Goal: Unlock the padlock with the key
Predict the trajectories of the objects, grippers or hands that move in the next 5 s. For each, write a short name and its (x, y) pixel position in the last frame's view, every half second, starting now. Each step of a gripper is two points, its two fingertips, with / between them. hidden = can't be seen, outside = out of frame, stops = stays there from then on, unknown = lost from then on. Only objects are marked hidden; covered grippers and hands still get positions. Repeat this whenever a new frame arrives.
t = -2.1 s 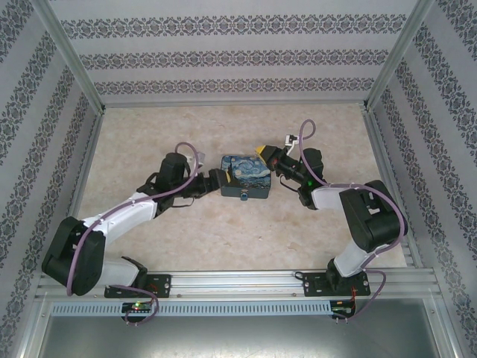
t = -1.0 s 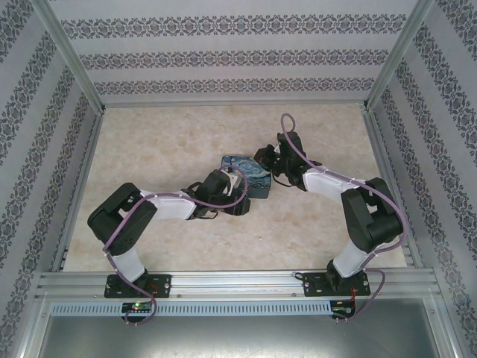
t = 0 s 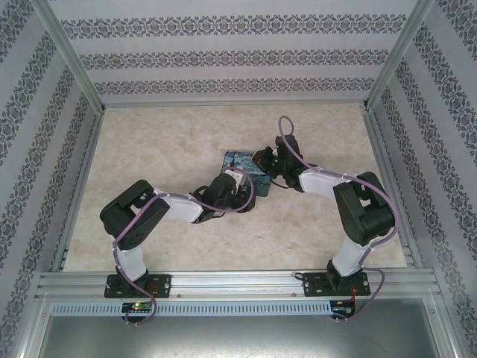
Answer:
robot's left gripper: (240, 195)/(253, 199) (237, 192)/(252, 196) (249, 194)/(262, 196) (251, 192)/(262, 192) (251, 192)/(260, 188) (251, 193)/(259, 189) (251, 194)/(258, 189) (250, 194)/(257, 189) (246, 192)/(254, 189) stops

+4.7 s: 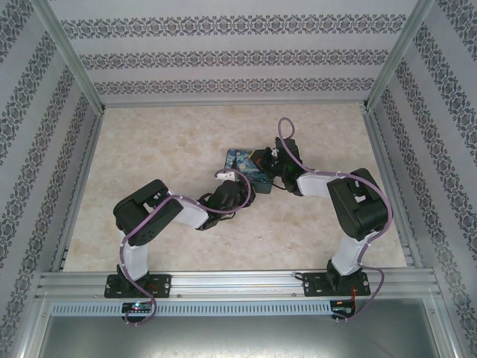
robot's left gripper: (247, 192)/(252, 191) (248, 192)/(252, 192) (250, 192)/(252, 192) (251, 194)/(253, 193) (243, 193)/(244, 192) (247, 191)/(249, 191) (250, 184)/(251, 183) stops
robot's right gripper: (251, 157)/(251, 157) (250, 157)/(250, 157) (250, 157)/(250, 157) (253, 156)/(253, 156) (257, 149)/(257, 149) (264, 187)/(264, 187) (265, 192)/(265, 192) (261, 195)/(261, 195) (259, 193)/(259, 193) (257, 189)/(257, 189) (257, 188)/(257, 188)

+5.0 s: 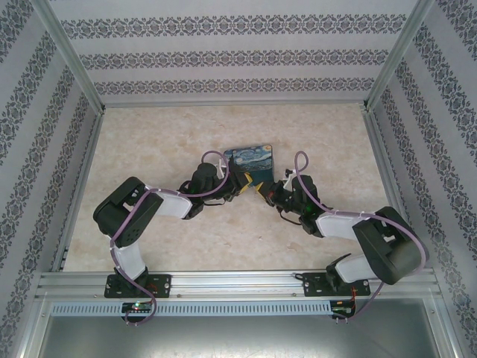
blue Starry Night tin box: (250, 167) (248, 164) (246, 160) (244, 158) (244, 157) (243, 156) (241, 158) (244, 162) (247, 166) (250, 168) (251, 169)
small blue padlock: (250, 184) (249, 181) (248, 178) (248, 176) (248, 175) (247, 174) (246, 176) (246, 181) (248, 186) stops
small silver key: (253, 186) (253, 183) (252, 180) (251, 178) (252, 177) (251, 176) (249, 179) (250, 184) (252, 191) hidden hidden
robot's left gripper: (250, 182)/(251, 181) (250, 178)/(250, 176) (248, 176)/(248, 174) (247, 172)/(247, 171) (248, 173)/(248, 171) (246, 170)/(247, 169) (246, 174)/(246, 173) (248, 179)/(248, 178) (248, 187)/(249, 186) stops
robot's right gripper: (257, 188)/(257, 188) (256, 183)/(256, 183) (255, 180)/(255, 180) (254, 177)/(254, 177) (254, 174)/(254, 174) (251, 171)/(251, 171) (250, 175)/(250, 175) (252, 179)/(254, 189) (261, 187)/(263, 199) (260, 179)/(269, 186) (255, 203)/(268, 199)

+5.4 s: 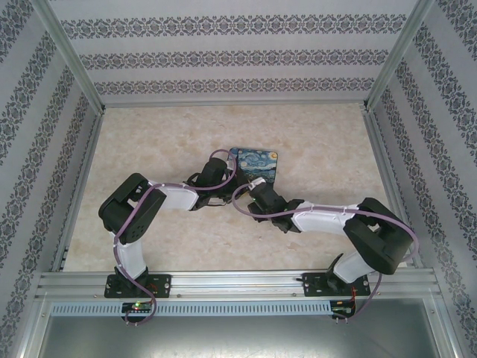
robot's right gripper: (254, 206)/(264, 201) (252, 199)/(260, 195) (254, 197)/(255, 197) (251, 193)/(262, 188) (256, 194)/(267, 191) (253, 201)/(262, 198) (252, 196)/(254, 195) (251, 195)/(253, 194) (251, 194)/(254, 195) (257, 184)/(264, 185) (252, 189)/(259, 191)

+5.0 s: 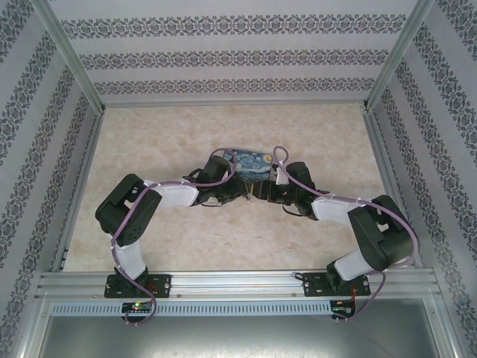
small blue padlock: (247, 192) (249, 192) (247, 187) (247, 186) (247, 185) (246, 185) (245, 185) (251, 186) (254, 187) stops
robot's left gripper: (244, 193)/(246, 192) (236, 199)/(249, 193) (227, 185)/(244, 177) (207, 173)/(228, 164) (203, 175)/(225, 166) (203, 176)/(225, 167) (204, 176)/(226, 167) (203, 176)/(225, 167) (205, 172)/(229, 168) (209, 172)/(234, 173) (210, 171)/(236, 173)
robot's right gripper: (252, 189)/(259, 191) (251, 182)/(260, 184) (250, 169)/(259, 173) (253, 182)/(262, 184) (248, 190)/(257, 191) (245, 190)/(253, 190) (246, 191)/(249, 191) (254, 191)/(254, 191) stops

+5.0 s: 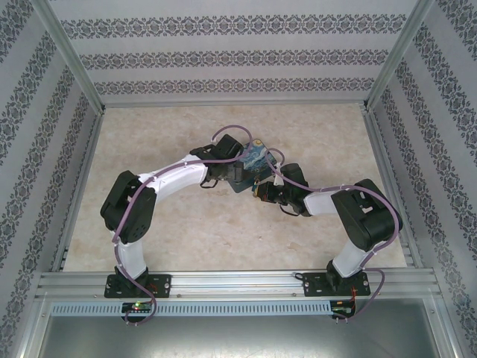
small blue padlock: (256, 186) (257, 185) (258, 184) (259, 183) (259, 179) (262, 172) (258, 178) (249, 194) (241, 205) (233, 216) (234, 216)
small silver key: (254, 195) (255, 193) (255, 191) (256, 189) (257, 187) (258, 180) (253, 186) (245, 203) (235, 215) (225, 225) (225, 225)
robot's left gripper: (210, 171)/(236, 173) (210, 171)/(236, 173) (211, 171)/(236, 173) (211, 171)/(237, 172) (212, 171)/(237, 172) (212, 170)/(237, 172) (212, 170)/(237, 171) (208, 171)/(234, 174) (207, 161)/(234, 164) (206, 162)/(233, 165) (198, 159)/(227, 162)
robot's right gripper: (257, 191)/(257, 191) (258, 189)/(258, 189) (259, 188)/(259, 188) (259, 185)/(259, 185) (261, 180)/(261, 180) (263, 171)/(263, 171) (269, 178)/(269, 178) (257, 196)/(257, 196) (231, 220)/(231, 220) (234, 215)/(240, 219) (256, 206)/(266, 217)

